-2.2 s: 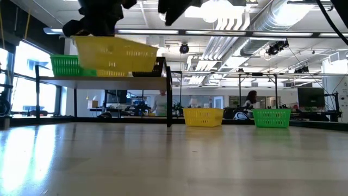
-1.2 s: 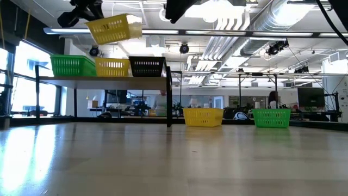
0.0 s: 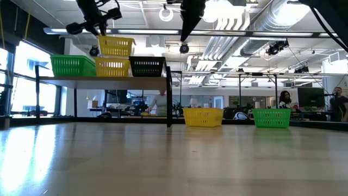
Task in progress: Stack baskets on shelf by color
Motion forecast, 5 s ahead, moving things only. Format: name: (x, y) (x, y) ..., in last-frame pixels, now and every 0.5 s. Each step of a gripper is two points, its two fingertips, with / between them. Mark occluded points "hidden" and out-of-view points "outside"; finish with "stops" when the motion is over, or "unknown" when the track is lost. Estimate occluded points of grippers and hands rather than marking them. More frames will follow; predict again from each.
yellow plastic basket: (116, 47) (113, 54) (111, 60) (110, 66) stops
robot's left gripper: (106, 45)/(106, 45) (104, 54)/(104, 54) (103, 56)/(104, 55) (102, 56)/(106, 55) (111, 42)/(114, 40) (122, 24)/(123, 21) (122, 14)/(122, 10) stops
robot's right gripper: (182, 40)/(182, 40) (180, 39)/(180, 39) (179, 39)/(179, 39) (180, 40)/(180, 40) (186, 40)/(187, 42) (191, 26)/(194, 32) (234, 34)/(234, 40) (341, 27)/(328, 36) outside outside outside

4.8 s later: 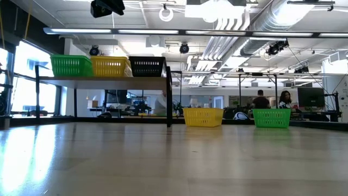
black plastic basket: hidden hidden hidden (329, 100) (255, 60) (196, 28) (185, 23) (185, 25) (178, 24) (167, 29) (157, 39)
robot's left gripper: (122, 14)/(123, 11) (122, 14)/(123, 11) (122, 14)/(123, 11) (120, 19)/(121, 16) (108, 29)/(110, 24) (96, 32)/(98, 28) stops
robot's right gripper: outside outside outside outside (252, 12)/(252, 12) (192, 9)/(192, 9) (185, 19)/(185, 19) (189, 25)/(189, 25) (180, 25)/(180, 25) (168, 25)/(168, 25) (158, 42)/(158, 42)

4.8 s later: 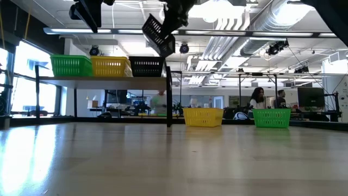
black plastic basket: (159, 36) (155, 45) (153, 52) (150, 60) (149, 65) stops
robot's left gripper: (96, 32)/(99, 28) (96, 32)/(99, 28) (96, 32)/(99, 28) (96, 32)/(99, 28) (96, 32)/(99, 28) (96, 26)/(97, 21) (102, 22)/(100, 15) (96, 38)/(94, 32) (119, 31)/(118, 23) (122, 31)/(121, 24) (121, 31)/(121, 24)
robot's right gripper: (161, 36)/(161, 36) (158, 45)/(158, 45) (160, 46)/(160, 46) (158, 45)/(159, 46) (158, 44)/(159, 45) (171, 36)/(172, 36) (196, 42)/(196, 42) (218, 56)/(218, 56) (238, 72)/(240, 72) (258, 87)/(260, 87) (275, 99)/(281, 98)

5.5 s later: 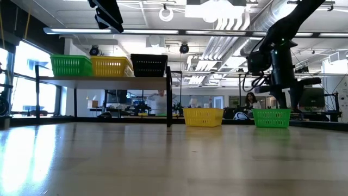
green plastic basket: (271, 118) (267, 116) (257, 104) (237, 78) (216, 62) (191, 64) (170, 63) (161, 57) (152, 50) (149, 47) (147, 45)
robot's left gripper: (122, 31)/(121, 24) (122, 31)/(121, 24) (125, 31)/(124, 25) (123, 23)/(121, 17) outside (138, 8)/(133, 1) (144, 26)/(140, 22) (150, 33)/(146, 30) (144, 39)/(140, 39) (141, 41)/(140, 41) (135, 42)/(135, 42)
robot's right gripper: (285, 112)/(292, 112) (285, 114)/(286, 114) (271, 98)/(271, 98) (249, 68)/(249, 68) (230, 56)/(230, 56) (200, 60)/(200, 60) (191, 60)/(191, 60) (183, 54)/(183, 54) (174, 44)/(174, 44) (172, 42)/(172, 42) (169, 38)/(176, 45)

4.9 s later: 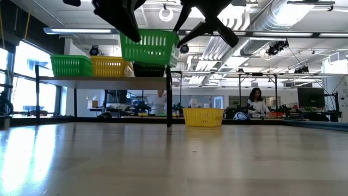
green plastic basket: (150, 47) (136, 36) (116, 29) (91, 25) (80, 28) (79, 38) (79, 45) (77, 49) (76, 53) (74, 58) (73, 62)
robot's left gripper: (138, 40)/(138, 40) (123, 36)/(123, 36) (101, 12)/(101, 12) (80, 16)/(80, 16) (68, 24)/(68, 24) (68, 31)/(68, 31) (69, 40)/(69, 40) (70, 45)/(70, 45) (71, 48)/(71, 48) (69, 50)/(66, 50) (62, 50)/(61, 50)
robot's right gripper: (170, 40)/(175, 44) (175, 13)/(183, 24) (179, 4)/(187, 15) (177, 12)/(184, 22) (177, 19)/(184, 29) (176, 19)/(182, 28) (175, 17)/(181, 27) stops

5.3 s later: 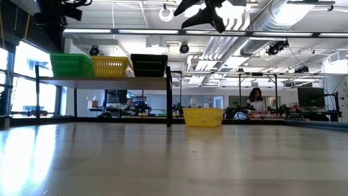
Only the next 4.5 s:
yellow plastic basket: (203, 117) (203, 117) (203, 117) (203, 117) (203, 117) (203, 117) (203, 117) (211, 117) (215, 107) (210, 78)
robot's left gripper: (61, 50)/(60, 50) (72, 40)/(72, 40) (83, 31)/(84, 28) (104, 18)/(105, 14) (121, 16)/(122, 11) (130, 25)/(130, 22) (133, 29)/(133, 28) (133, 29)/(133, 28) (134, 24)/(133, 22) (130, 8)/(127, 4)
robot's right gripper: (174, 16)/(180, 26) (177, 24)/(183, 32) (196, 53)/(203, 58) (216, 69)/(224, 72) (216, 86)/(224, 88) (218, 101)/(227, 102) (217, 113)/(226, 113) (222, 115)/(223, 115) (223, 102)/(223, 102) (219, 74)/(219, 74)

